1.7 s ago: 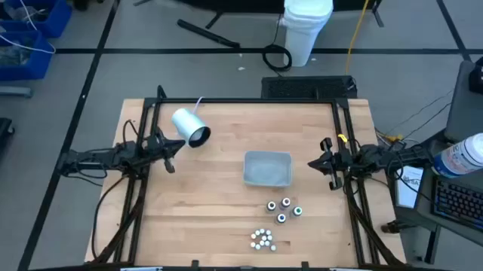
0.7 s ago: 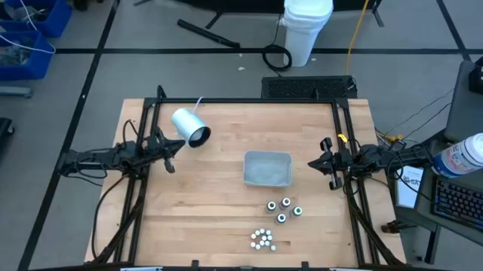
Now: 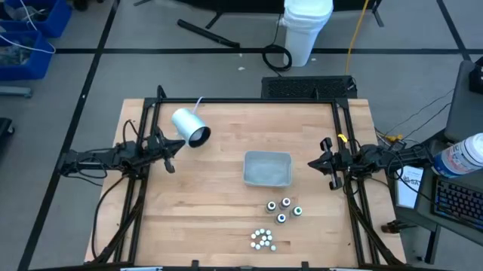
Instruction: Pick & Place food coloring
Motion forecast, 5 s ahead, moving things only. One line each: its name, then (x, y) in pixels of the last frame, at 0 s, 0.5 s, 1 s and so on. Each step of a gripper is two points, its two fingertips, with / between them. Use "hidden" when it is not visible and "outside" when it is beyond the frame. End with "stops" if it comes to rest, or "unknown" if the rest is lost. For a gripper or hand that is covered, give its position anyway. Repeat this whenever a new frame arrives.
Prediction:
robot's right gripper: (305, 166)/(305, 166) (305, 166)/(305, 166) (305, 166)/(305, 166) (305, 166)/(305, 166) (305, 166)/(305, 166) (305, 166)/(305, 166) (305, 166)/(305, 166) (305, 166)/(305, 166) (305, 166)/(305, 166) (308, 164)/(308, 164) (308, 147)/(308, 147)

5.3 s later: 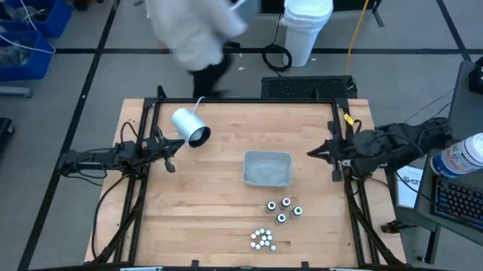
robot's right gripper: (307, 154)/(307, 154) (306, 190)/(305, 189) (307, 212)/(306, 199) (302, 220)/(300, 206) (300, 218)/(299, 205) (298, 217)/(297, 205) (298, 218)/(296, 205) (297, 216)/(296, 204) (297, 217)/(296, 208) (297, 216)/(296, 209) (300, 213)/(299, 207)

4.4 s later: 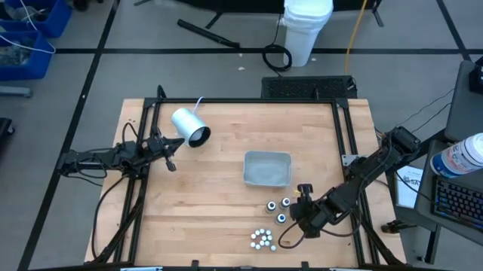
green-capped food coloring bottle: hidden hidden hidden (269, 166) hidden hidden hidden hidden hidden (251, 163) (251, 163)
robot's right gripper: (296, 215)/(295, 209) (300, 214)/(299, 208) (297, 197)/(295, 190) (271, 164)/(271, 158) (253, 158)/(252, 152) (249, 163)/(248, 157) (249, 165)/(248, 159) (249, 166)/(247, 159) (249, 157)/(248, 148) (280, 174)/(278, 162) (296, 199)/(293, 188)

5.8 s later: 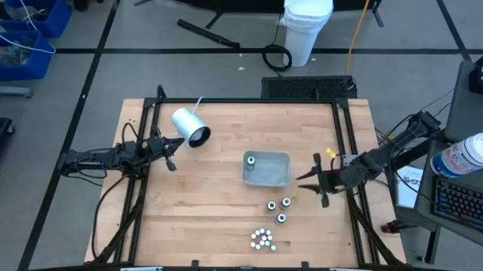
robot's left gripper: (185, 138)/(186, 139) (189, 145)/(189, 146) (214, 159)/(214, 160) (263, 184)/(263, 185) (282, 203)/(281, 206) (277, 200)/(276, 213) (275, 199)/(274, 213) (274, 200)/(273, 213) (274, 200)/(273, 209) (273, 200)/(272, 208) (268, 180)/(268, 188)
robot's right gripper: (297, 185)/(296, 180) (301, 180)/(301, 180) stops

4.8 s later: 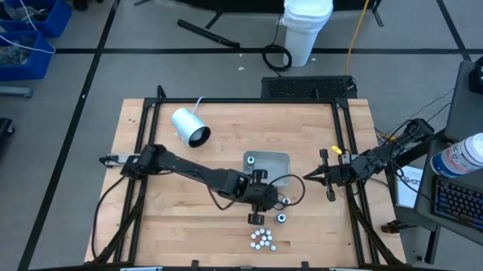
robot's left gripper: (270, 193)/(270, 200) (261, 170)/(262, 177) (254, 167)/(256, 174) stops

